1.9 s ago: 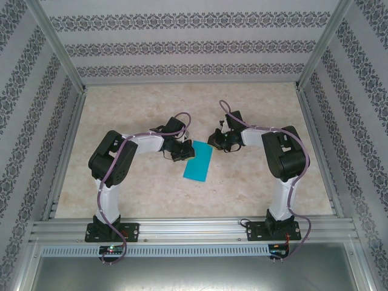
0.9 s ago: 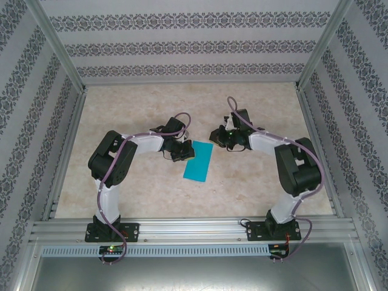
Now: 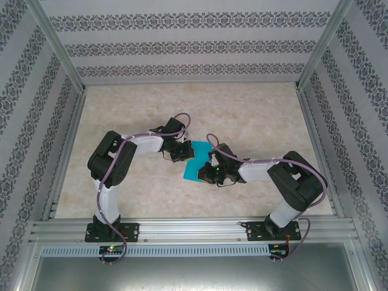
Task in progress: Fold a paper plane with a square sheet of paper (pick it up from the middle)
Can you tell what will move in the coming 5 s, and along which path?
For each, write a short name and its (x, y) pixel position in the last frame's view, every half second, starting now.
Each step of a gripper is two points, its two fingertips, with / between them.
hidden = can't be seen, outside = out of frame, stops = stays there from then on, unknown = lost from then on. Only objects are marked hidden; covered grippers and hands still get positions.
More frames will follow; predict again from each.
robot's left gripper: (193, 158)/(194, 158) (192, 159)/(193, 159) (189, 162)/(189, 161) (183, 156)/(188, 154) (179, 160)/(185, 157) (180, 162)/(186, 159) (182, 163)/(187, 160) (184, 163)/(189, 160) (186, 161)/(190, 158) (187, 159)/(191, 156) (187, 157)/(191, 154)
robot's right gripper: (198, 178)/(199, 178) (199, 179)/(200, 180) (202, 178)/(204, 179) (201, 162)/(207, 164) (200, 162)/(206, 164) stops

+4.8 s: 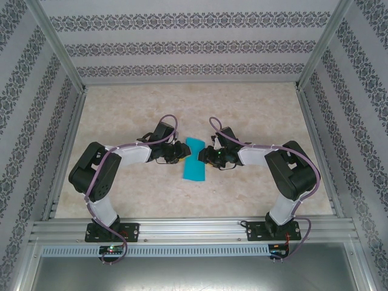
robot's left gripper: (187, 157)/(191, 155) (186, 157)/(190, 154) (185, 157)/(190, 154) (184, 156)/(188, 152) (185, 155)/(190, 152) (183, 155)/(188, 151) (184, 156)/(189, 152) (187, 155)/(192, 151) (189, 153)/(192, 151) (191, 150)/(192, 149) (191, 149)/(193, 148)
robot's right gripper: (199, 159)/(205, 162) (199, 159)/(205, 162) (199, 159)/(205, 162) (199, 159)/(205, 162) (199, 159)/(205, 162) (199, 159)/(205, 162) (199, 159)/(205, 162) (199, 159)/(205, 162) (199, 157)/(206, 161) (191, 164)/(201, 161) (183, 175)/(193, 167)

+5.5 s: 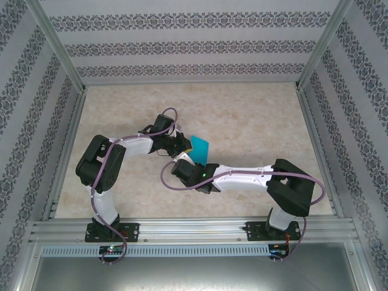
teal folded paper: (196, 159) (196, 159) (193, 158) (186, 156) (177, 154) (177, 157) (184, 158) (190, 159) (188, 160) stops
robot's left gripper: (191, 150)/(192, 149) (188, 152)/(192, 149) (165, 148)/(173, 143) (160, 151)/(166, 147) (155, 151)/(161, 148) (153, 159)/(159, 156) (162, 160)/(167, 157) (171, 160)/(174, 158) (179, 166)/(180, 165) stops
robot's right gripper: (189, 174)/(193, 170) (192, 171)/(192, 171) (185, 170)/(185, 170) (183, 151)/(183, 151) (185, 148)/(185, 148) (179, 160)/(179, 160) (195, 159)/(195, 159) (187, 166)/(187, 166) (182, 166)/(182, 166) (187, 169)/(187, 169) (189, 168)/(189, 168)

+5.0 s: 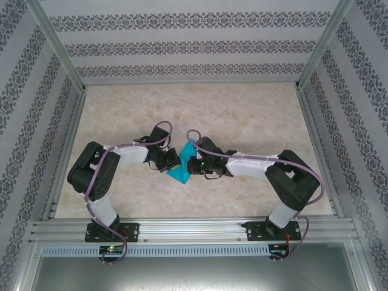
robot's left gripper: (178, 166)/(180, 165) (178, 166)/(179, 165) (176, 166)/(178, 165) (172, 170)/(174, 169) (172, 173)/(173, 172) stops

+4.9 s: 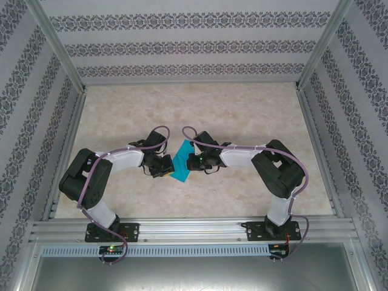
robot's left gripper: (171, 173)/(173, 172) (171, 173)/(173, 172) (172, 164)/(175, 163) (181, 160)/(182, 160) (183, 160)/(183, 160) (182, 164)/(182, 164) stops
robot's right gripper: (189, 167)/(189, 167) (189, 167)/(189, 167) (189, 167)/(189, 167) (189, 167)/(189, 167) (189, 167)/(189, 167) (189, 167)/(189, 167) (188, 164)/(192, 164) (180, 169)/(180, 169) (178, 174)/(178, 174) (180, 177)/(180, 177) (182, 180)/(182, 180)

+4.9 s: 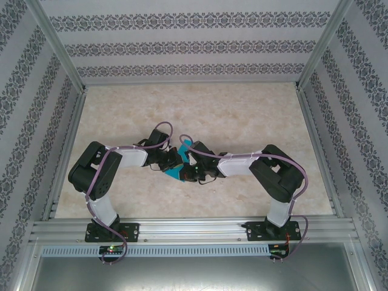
teal folded paper: (184, 161) (184, 161) (184, 161) (184, 161) (181, 160) (181, 161) (181, 161) (179, 160) (177, 158) stops
robot's left gripper: (182, 164)/(182, 164) (182, 164)/(182, 164) (182, 164)/(182, 164) (182, 164)/(182, 164) (178, 161)/(178, 161) (170, 155)/(170, 154) (178, 157)/(178, 157) (178, 164)/(178, 164) (174, 161)/(174, 161) stops
robot's right gripper: (181, 179)/(181, 179) (184, 180)/(184, 180) (185, 180)/(185, 180) (182, 178)/(182, 178) (182, 178)/(182, 178) (182, 178)/(182, 178) (182, 179)/(182, 179) (182, 178)/(182, 178) (182, 177)/(182, 177) (176, 170)/(176, 170) (175, 171)/(175, 171)

